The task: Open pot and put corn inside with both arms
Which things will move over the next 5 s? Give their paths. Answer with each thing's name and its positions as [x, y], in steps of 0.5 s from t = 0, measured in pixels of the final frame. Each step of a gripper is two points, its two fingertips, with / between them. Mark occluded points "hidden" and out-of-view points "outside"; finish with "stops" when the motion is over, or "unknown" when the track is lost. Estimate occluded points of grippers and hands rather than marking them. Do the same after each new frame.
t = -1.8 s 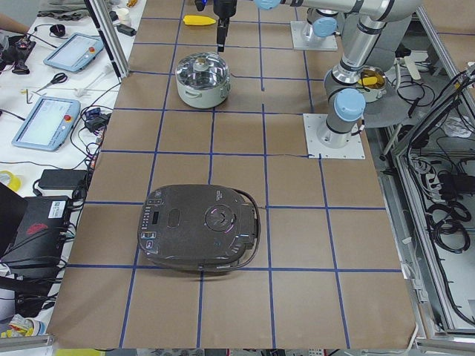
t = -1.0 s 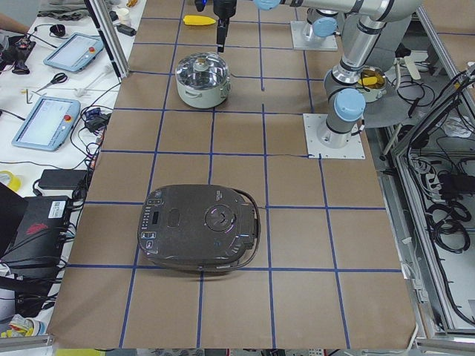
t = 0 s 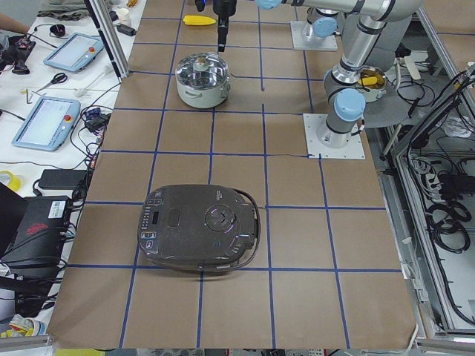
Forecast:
glass pot lid: [202, 69] [202, 69] [202, 69] [202, 69] [202, 69] [201, 67] [200, 65] [199, 62] [199, 84] [201, 117] [206, 146]
right gripper: [221, 52]/[221, 47] [218, 53]/[218, 48] [213, 56]/[213, 50] [207, 60]/[207, 55] [200, 65]/[200, 59] [197, 65]/[197, 60] [197, 63]/[197, 58] [196, 61]/[197, 56] [196, 82]/[196, 77] [197, 115]/[197, 109] [202, 146]/[202, 140]

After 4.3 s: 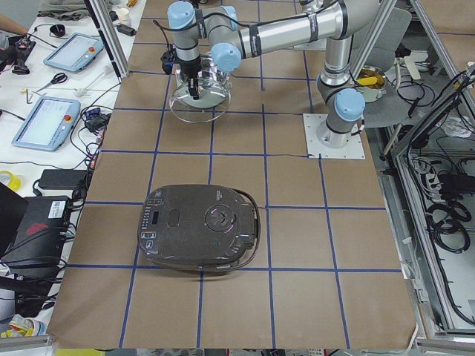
glass pot lid: [199, 102] [204, 132] [207, 148] [208, 151] stops
yellow corn cob: hidden [199, 20] [196, 16] [189, 8] [192, 24] [197, 46] [200, 59] hidden hidden hidden hidden
left gripper: outside [197, 24]/[197, 18] [193, 20]/[193, 14] [187, 13]/[187, 8] [189, 30]/[189, 24] [195, 53]/[195, 47] [197, 62]/[197, 57] [195, 54]/[195, 49] [194, 49]/[194, 44] outside outside
right gripper: [195, 99]/[195, 94] [200, 131]/[200, 125] [203, 148]/[203, 141] [204, 151]/[204, 145] [204, 153]/[204, 146] [204, 153]/[204, 146] [203, 151]/[203, 144] [200, 144]/[200, 138] [201, 129]/[201, 122] [208, 99]/[208, 93] [216, 69]/[216, 63]

